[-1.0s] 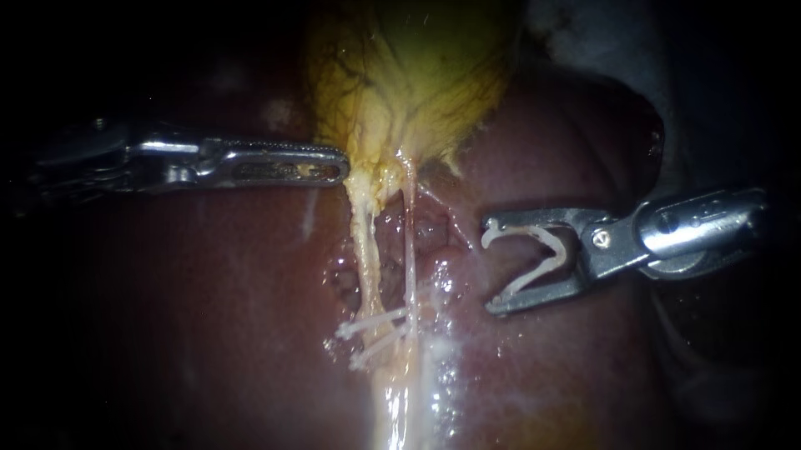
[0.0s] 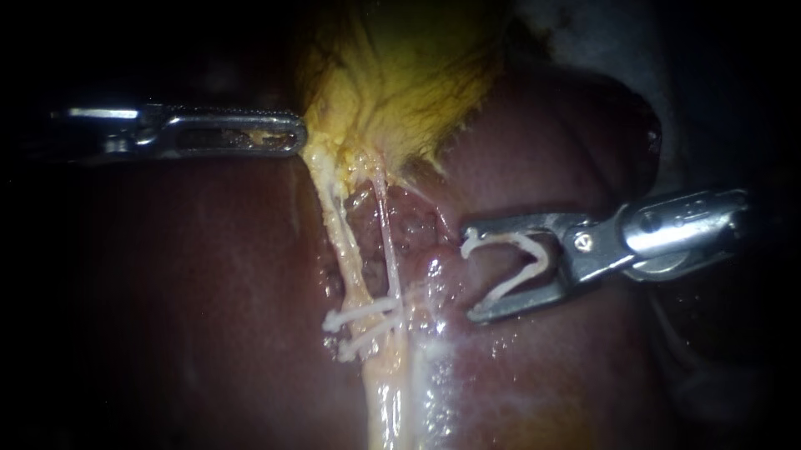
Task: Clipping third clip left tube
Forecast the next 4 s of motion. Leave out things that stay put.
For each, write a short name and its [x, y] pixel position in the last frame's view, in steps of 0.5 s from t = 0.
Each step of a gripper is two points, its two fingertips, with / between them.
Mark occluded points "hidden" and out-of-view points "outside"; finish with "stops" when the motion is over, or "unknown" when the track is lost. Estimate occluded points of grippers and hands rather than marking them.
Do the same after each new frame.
white surgical clip: [509, 269] [447, 287] [406, 279] [399, 280] [378, 286] [354, 280] [336, 267] [329, 256] [327, 254]
right gripper: [464, 233]/[471, 316] [404, 256]/[410, 334] [368, 250]/[374, 324] [364, 257]/[368, 322] [340, 269]/[347, 330] [315, 267]/[320, 318] [295, 254]/[302, 296] [288, 247]/[291, 281] [285, 251]/[284, 269]

